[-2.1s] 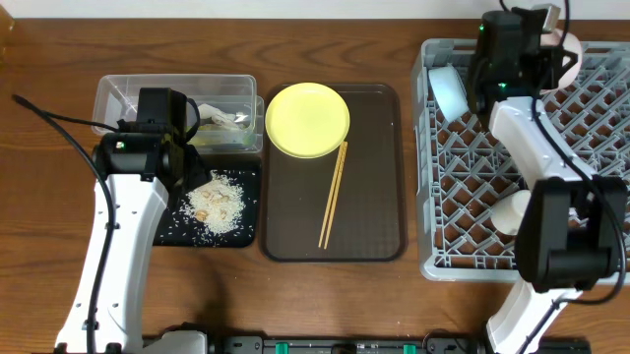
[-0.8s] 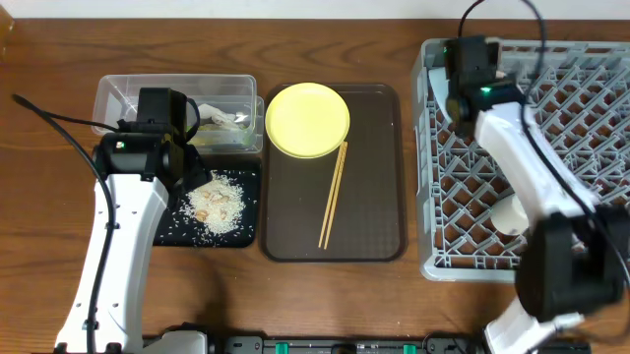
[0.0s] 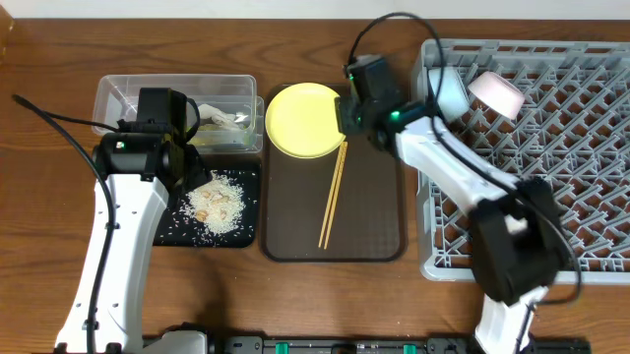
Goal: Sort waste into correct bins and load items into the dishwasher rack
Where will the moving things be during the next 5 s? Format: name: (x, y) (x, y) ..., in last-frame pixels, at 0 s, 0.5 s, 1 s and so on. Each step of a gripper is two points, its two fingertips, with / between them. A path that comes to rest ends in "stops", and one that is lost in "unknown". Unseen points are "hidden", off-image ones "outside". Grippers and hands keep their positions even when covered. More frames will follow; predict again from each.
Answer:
yellow plate: (307, 120) (307, 121) (307, 123) (421, 108) (503, 115) (499, 137) (482, 148) stops
wooden chopstick: (336, 196) (336, 196) (336, 196) (336, 196) (336, 196) (336, 196) (336, 196) (336, 196) (336, 196) (338, 196) (352, 197)
robot's right gripper: (340, 107)/(364, 103) (343, 124)/(355, 124) (350, 119)/(350, 119) (466, 69)/(466, 69) (573, 99)/(573, 99) (539, 116)/(539, 116) (490, 117)/(527, 111) (407, 95)/(443, 90) (336, 175)/(363, 171) (336, 189)/(361, 187) (353, 196)/(353, 196)

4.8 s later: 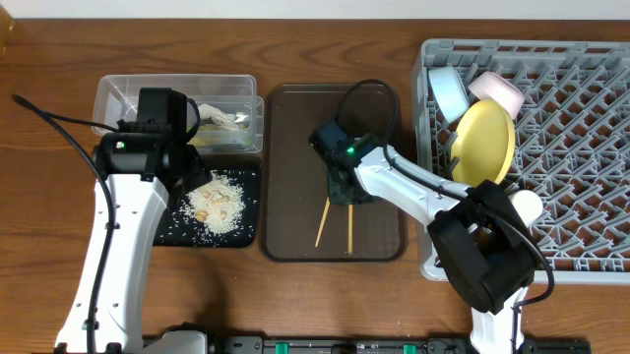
wooden chopstick: (350, 199) (355, 195) (435, 168) (441, 173) hidden hidden hidden hidden hidden hidden hidden
wooden chopstick: (331, 194) (331, 194) (331, 194) (331, 194) (331, 194) (331, 194) (341, 196) (373, 172) (454, 164) (447, 178) (442, 188)
robot's left gripper: (151, 191)/(190, 173) (151, 192)/(190, 174) (151, 192)/(190, 174) (151, 192)/(190, 174) (151, 192)/(190, 174) (151, 192)/(190, 174) (151, 192)/(190, 174) (151, 192)/(190, 174) (160, 187)/(203, 166) (172, 195)/(220, 179) (168, 198)/(220, 187)
robot's right gripper: (349, 195)/(359, 195) (356, 190)/(356, 190) (443, 149)/(443, 149) (441, 159)/(452, 159) (381, 123)/(403, 120) (326, 176)/(345, 172) (342, 189)/(342, 189) (378, 157)/(378, 157) (452, 156)/(454, 156) (428, 157)/(462, 156) (442, 160)/(487, 160)

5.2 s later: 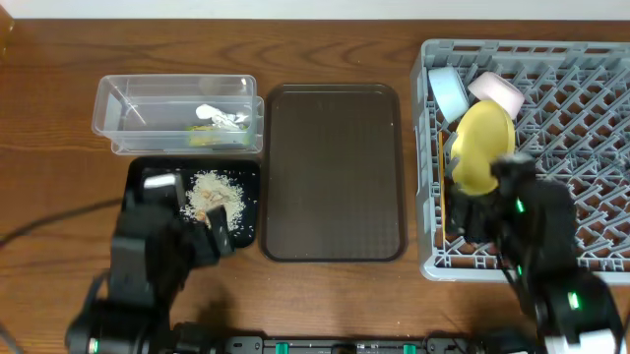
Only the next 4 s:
robot's left gripper: (168, 216)/(225, 209) (163, 229)/(220, 222) (163, 229)/(221, 222) (163, 229)/(221, 223) (163, 229)/(221, 223) (163, 229)/(221, 223) (163, 231)/(220, 224) (166, 222)/(218, 214) (173, 204)/(225, 202)
robot's right gripper: (447, 190)/(501, 190) (460, 225)/(516, 226) (465, 220)/(522, 219) (473, 194)/(531, 193) (464, 202)/(518, 202) stops

